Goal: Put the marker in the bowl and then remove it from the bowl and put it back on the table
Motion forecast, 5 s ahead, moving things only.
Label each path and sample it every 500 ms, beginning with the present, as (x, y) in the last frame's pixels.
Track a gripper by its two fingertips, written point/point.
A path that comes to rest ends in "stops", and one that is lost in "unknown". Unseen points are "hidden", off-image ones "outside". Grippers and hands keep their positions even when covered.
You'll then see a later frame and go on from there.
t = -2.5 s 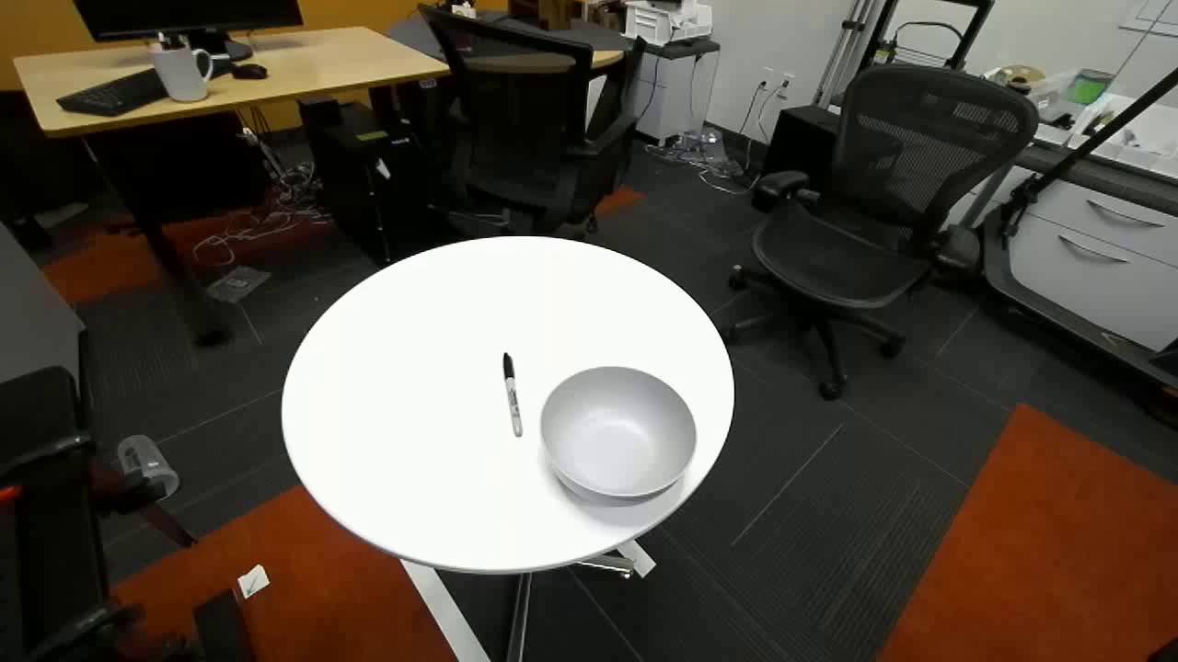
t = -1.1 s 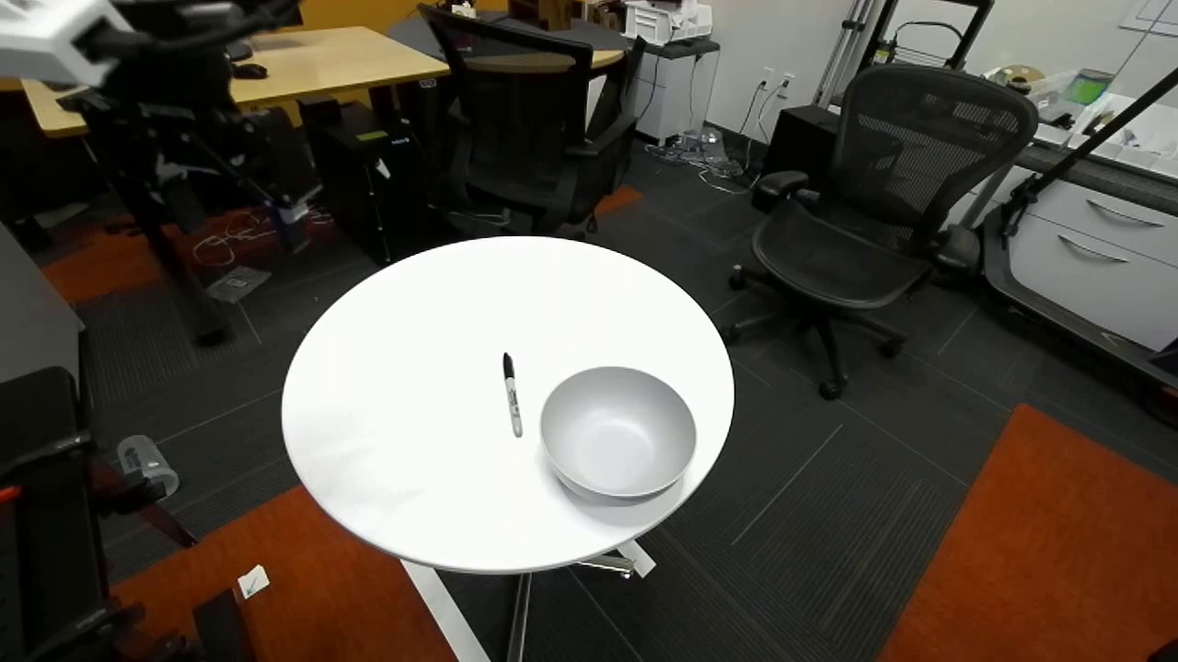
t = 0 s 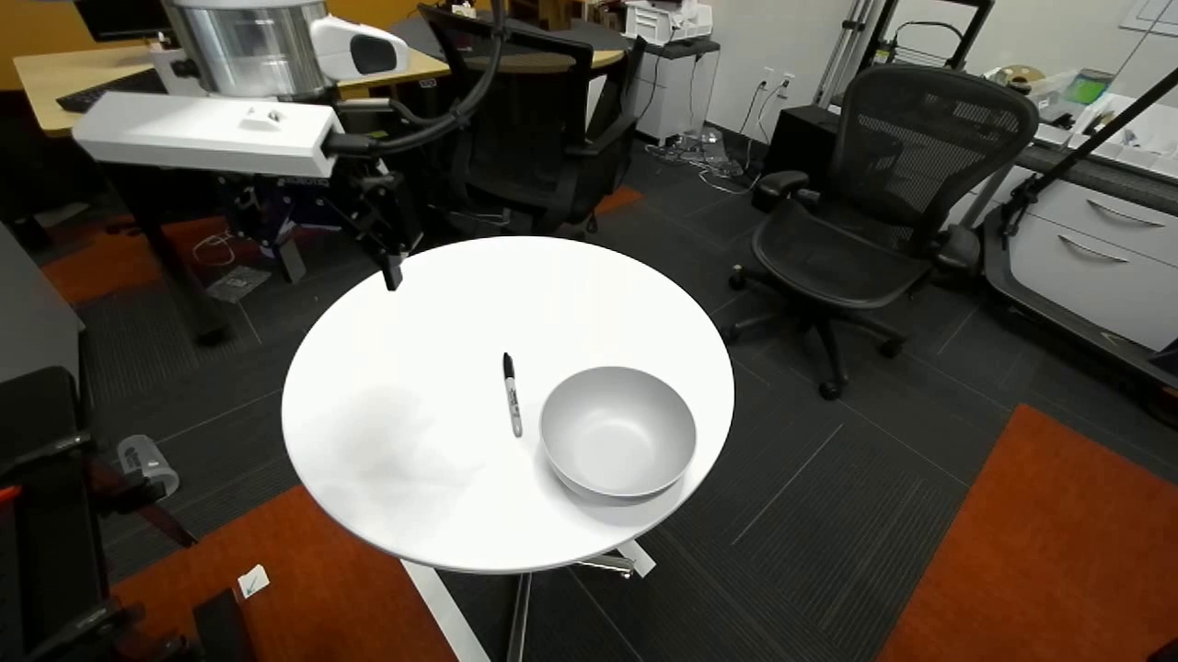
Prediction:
black and grey marker: (512, 393) (512, 393) (512, 393) (512, 393) (512, 393) (512, 393) (512, 393) (512, 393) (512, 393) (539, 345) (580, 315)
gripper: (396, 283)/(304, 277) (453, 291)/(370, 299) (484, 320)/(406, 330) (517, 347)/(442, 355) (536, 363)/(466, 372) (543, 375)/(476, 384) (543, 378)/(477, 387) (526, 387)/(491, 391) (515, 389)/(505, 390) (545, 344)/(535, 346) (591, 300)/(580, 301)

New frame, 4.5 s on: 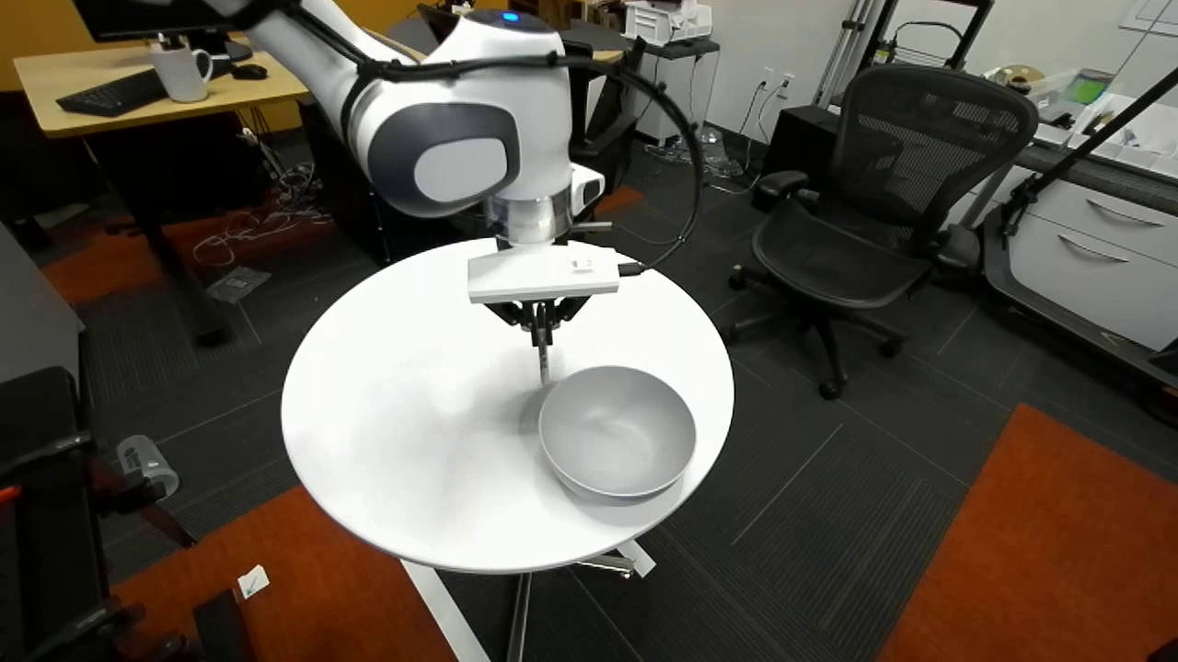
black and grey marker: (541, 342) (581, 317) (607, 359) (609, 411) (604, 447) stops
gripper: (549, 340)/(539, 341) (594, 300)/(583, 301) (620, 343)/(608, 342) (629, 375)/(603, 370) (650, 374)/(579, 362) (622, 389)/(544, 379) (630, 394)/(549, 386) (627, 398)/(547, 389) (643, 418)/(563, 409) (654, 428)/(575, 423) (653, 443)/(577, 438)

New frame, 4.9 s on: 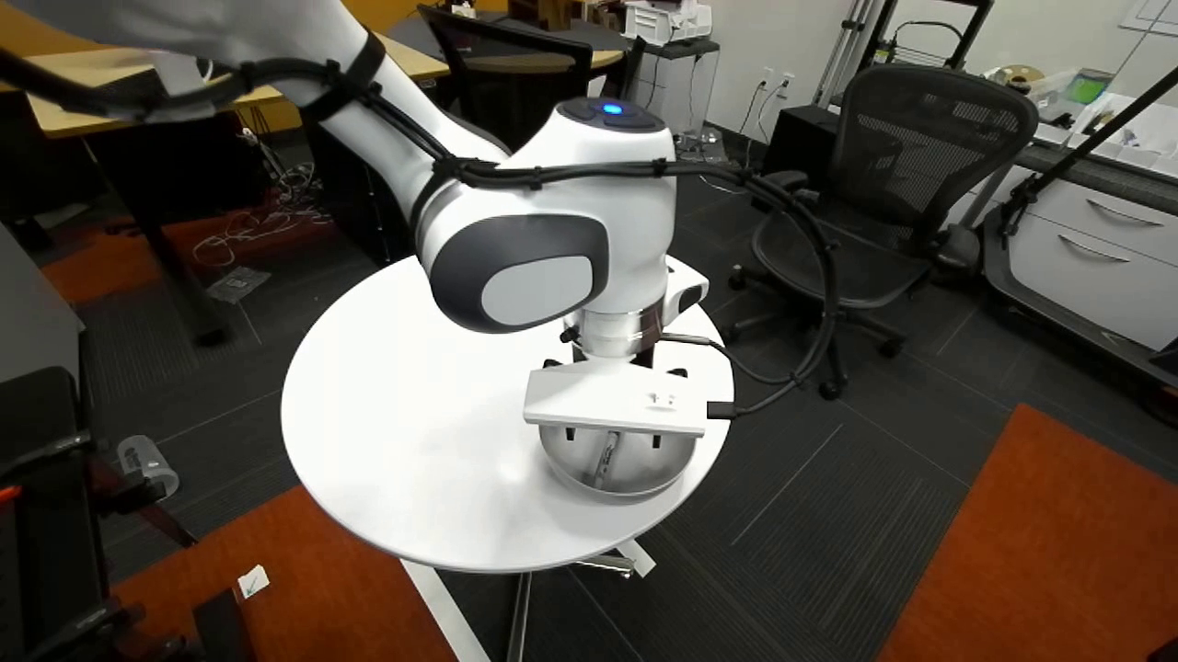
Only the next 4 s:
black and grey marker: (609, 447) (609, 447) (622, 448) (641, 444) (647, 377) (571, 286) (496, 262) (465, 279) (442, 302)
gripper: (653, 439)/(576, 434) (652, 453)/(584, 448) (638, 460)/(613, 457) (645, 455)/(634, 454) (663, 385)/(651, 384) (585, 285)/(574, 284) (505, 259)/(495, 258) (459, 285)/(450, 284) (458, 293)/(437, 291)

